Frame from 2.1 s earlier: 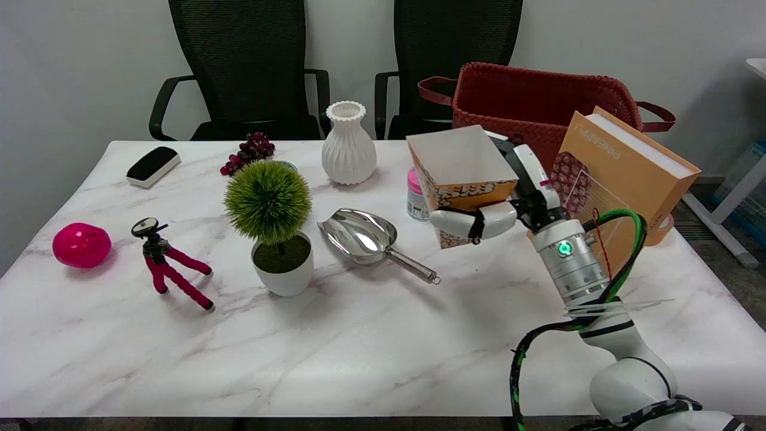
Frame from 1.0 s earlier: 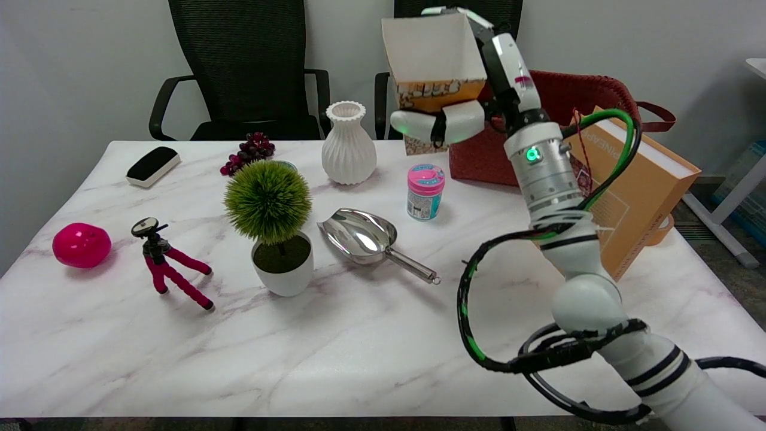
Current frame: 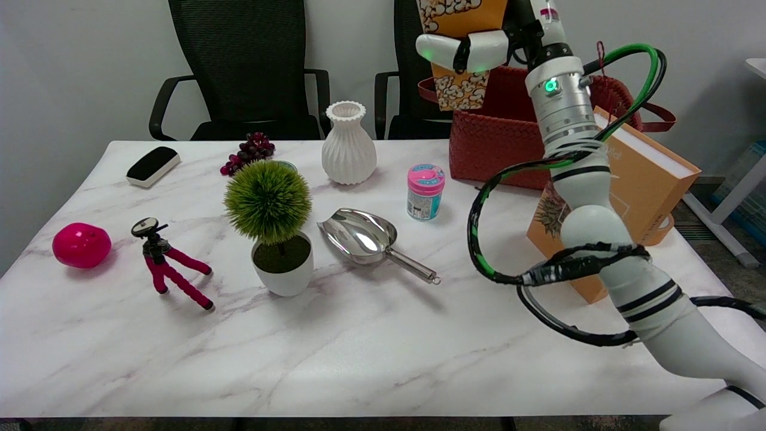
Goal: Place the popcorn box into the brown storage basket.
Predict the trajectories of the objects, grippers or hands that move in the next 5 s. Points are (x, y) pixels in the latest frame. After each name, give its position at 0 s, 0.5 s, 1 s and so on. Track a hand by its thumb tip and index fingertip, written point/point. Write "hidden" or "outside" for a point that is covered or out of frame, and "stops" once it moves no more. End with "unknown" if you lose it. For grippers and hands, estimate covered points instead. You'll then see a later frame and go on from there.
orange popcorn box: (462, 29) (475, 7) (475, 0) hidden hidden hidden hidden hidden hidden (512, 0) (520, 1)
white five-fingered robot hand: (419, 44)/(457, 0) (434, 0)/(473, 0) outside outside outside outside outside outside outside outside outside

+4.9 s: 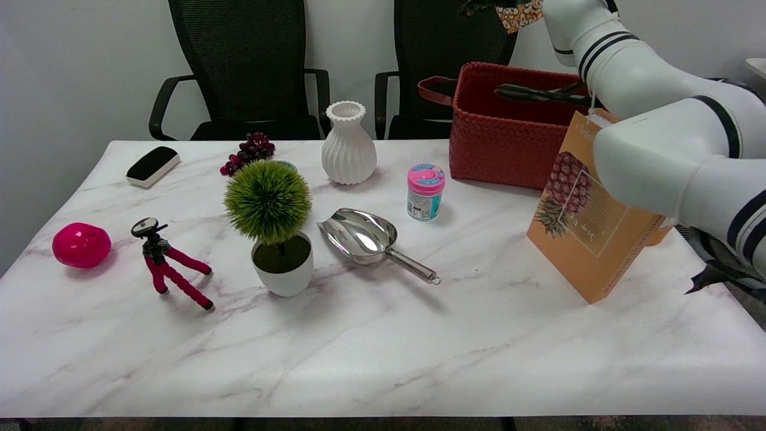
orange popcorn box: (518, 0) (525, 6) (528, 14) (528, 18) (521, 20) hidden hidden (529, 141) stops
white five-fingered robot hand: outside (478, 3)/(514, 0) (480, 16)/(516, 0) (481, 20)/(517, 0) (476, 23)/(515, 0) (479, 24)/(519, 0) (482, 26)/(523, 0) (480, 9)/(530, 0) outside outside outside

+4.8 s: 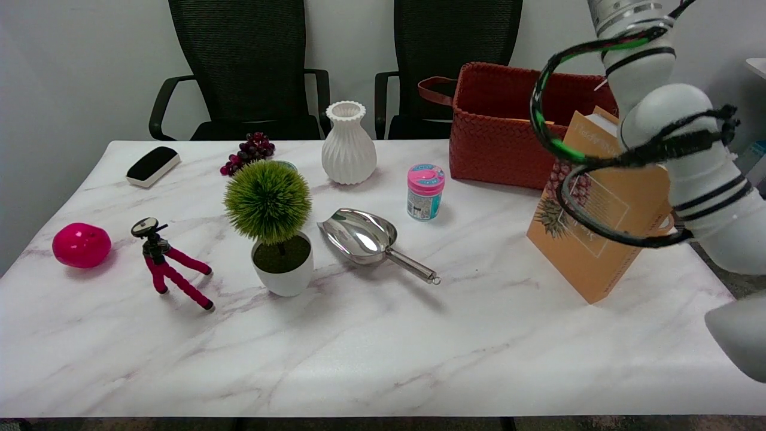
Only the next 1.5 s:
white five-fingered robot hand: outside (424, 46)/(481, 0) (434, 56)/(491, 0) (445, 58)/(500, 0)

